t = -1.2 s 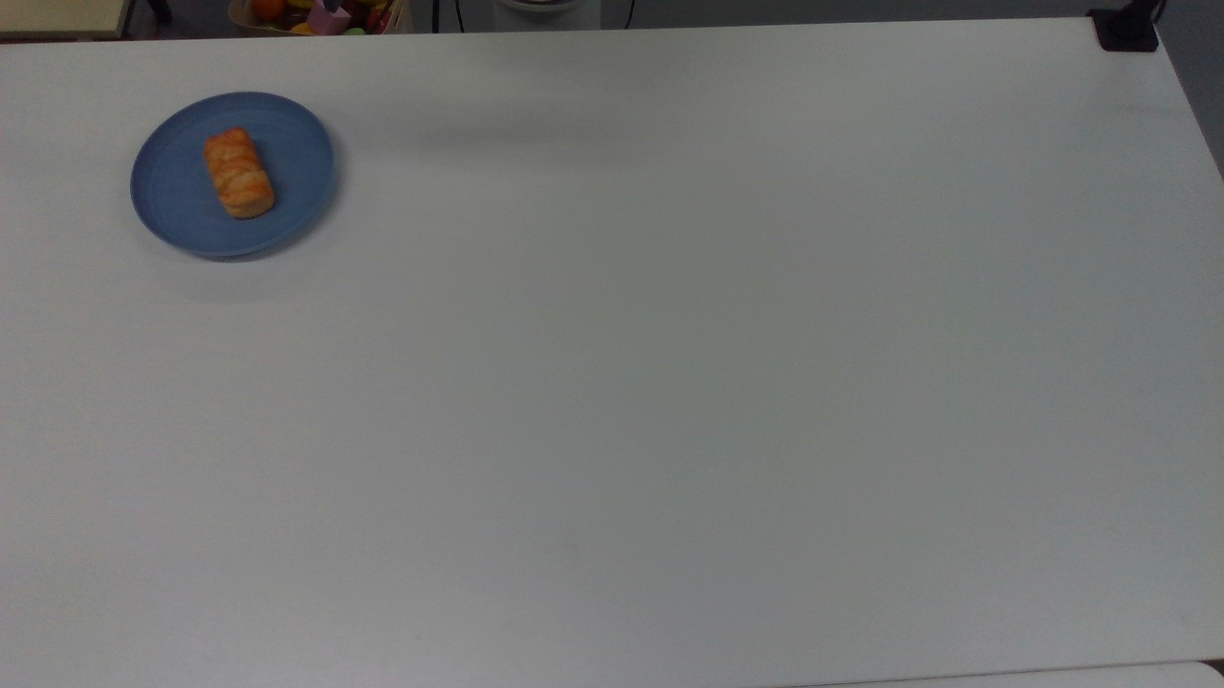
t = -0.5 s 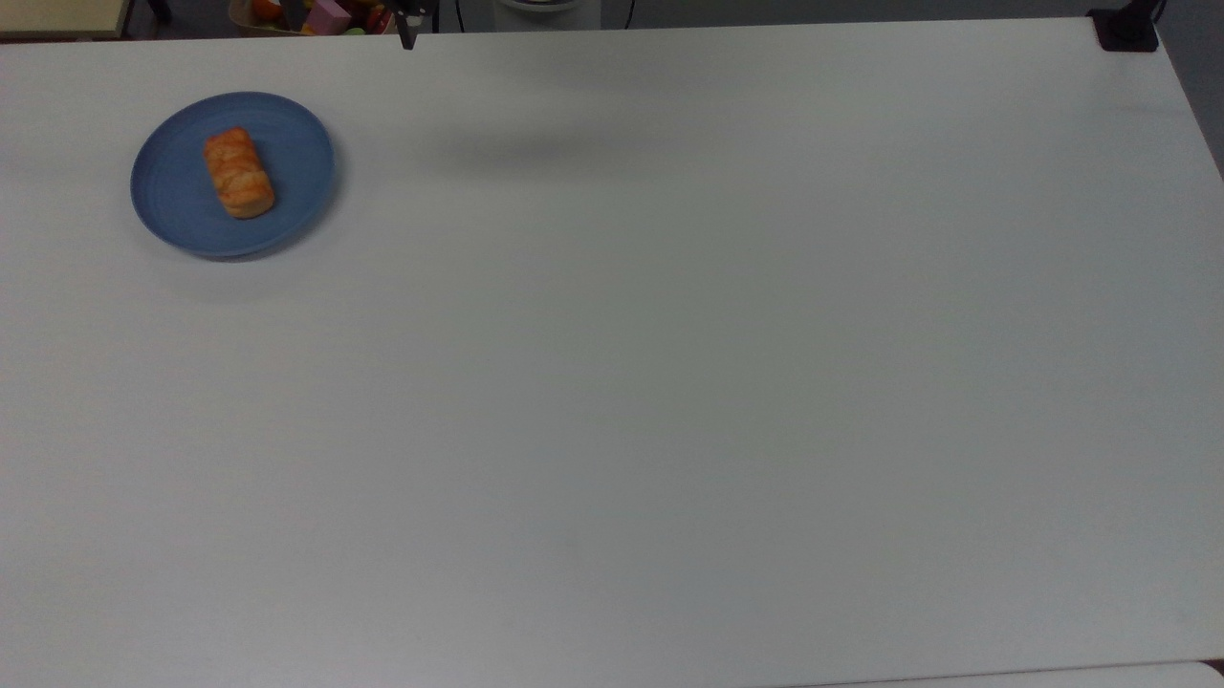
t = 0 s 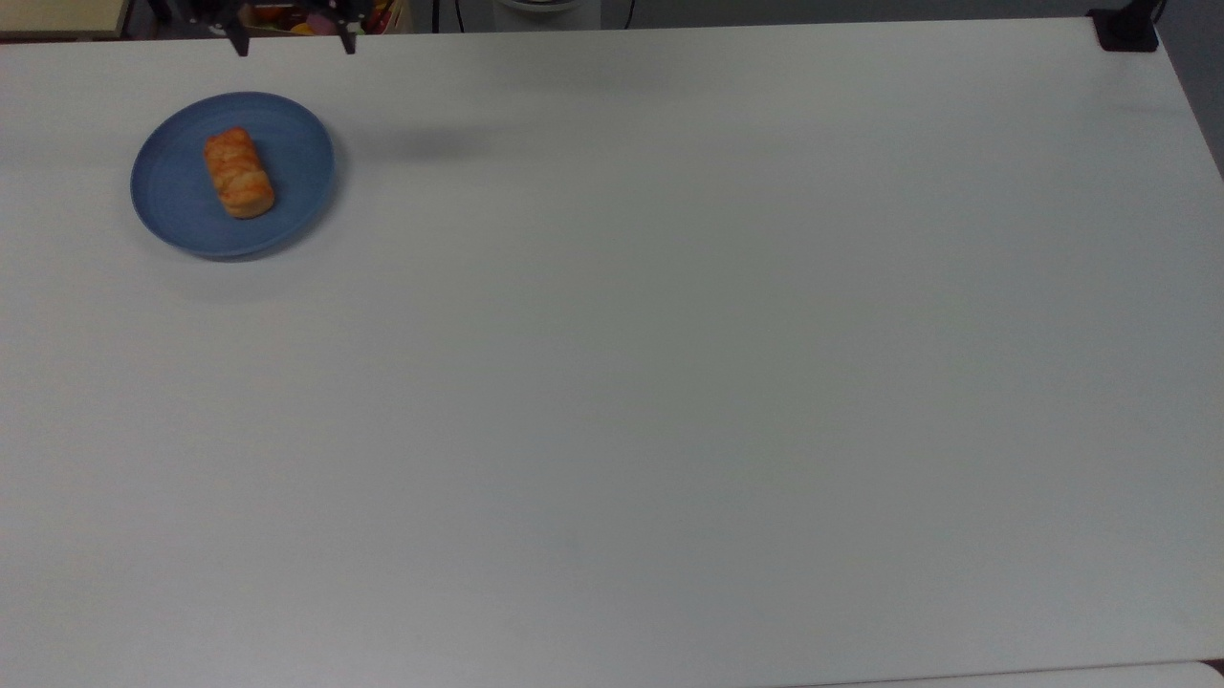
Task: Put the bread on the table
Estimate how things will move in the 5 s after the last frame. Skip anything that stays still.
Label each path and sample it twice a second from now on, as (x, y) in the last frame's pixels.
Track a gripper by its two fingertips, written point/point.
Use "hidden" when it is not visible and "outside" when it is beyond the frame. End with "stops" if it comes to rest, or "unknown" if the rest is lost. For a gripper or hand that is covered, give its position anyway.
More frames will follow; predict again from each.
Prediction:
golden bread roll: (239, 172) (239, 172) (239, 172) (239, 172) (239, 172) (237, 174) (233, 180) (229, 174) (212, 130) (226, 75) (318, 30)
black two-finger gripper: (243, 54)/(350, 52) (195, 88)/(294, 75) (193, 116)/(286, 99) (196, 143)/(285, 126) (186, 164)/(270, 150) (198, 175)/(260, 164) (218, 172)/(241, 168) (213, 163)/(237, 159) (199, 115)/(224, 114) (216, 54)/(241, 56) (307, 3)/(334, 6)

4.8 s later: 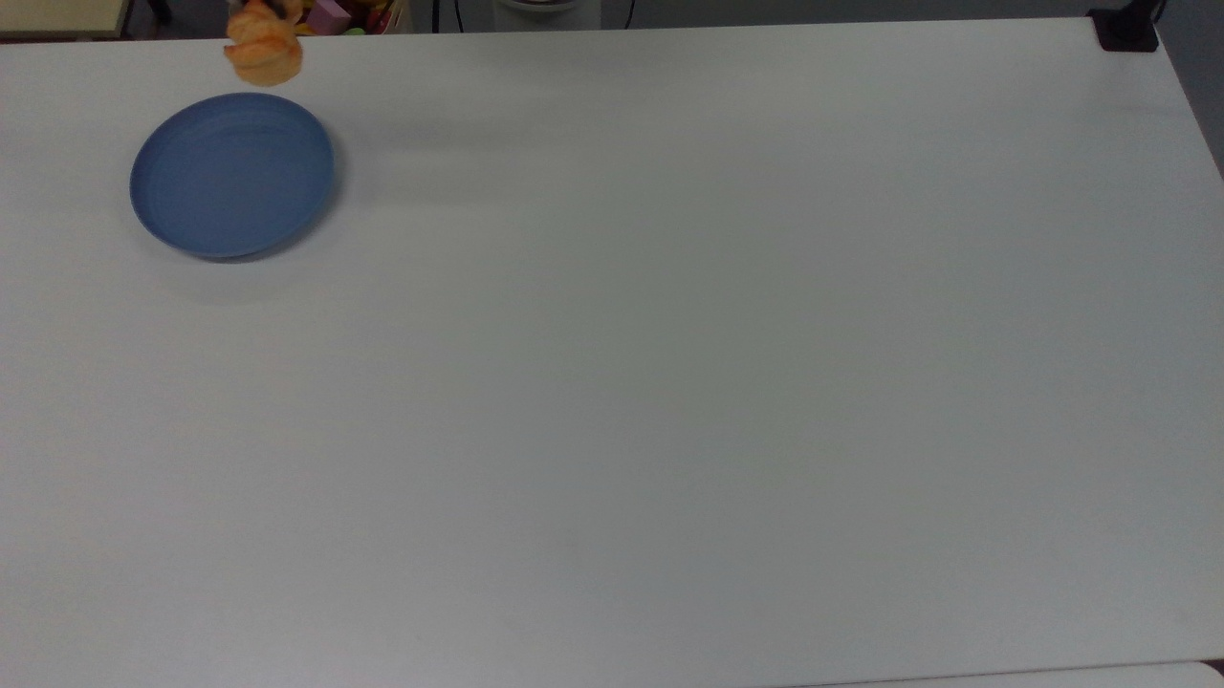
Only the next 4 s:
golden bread roll: (264, 32) (399, 28) (538, 70) (605, 154) (614, 204) stops
black two-finger gripper: (254, 6)/(281, 10) (386, 1)/(413, 1) (524, 51)/(549, 49) (591, 142)/(614, 139) (602, 197)/(623, 192) (579, 210)/(636, 201) (563, 196)/(644, 187) (531, 140)/(629, 135) (436, 69)/(543, 76)

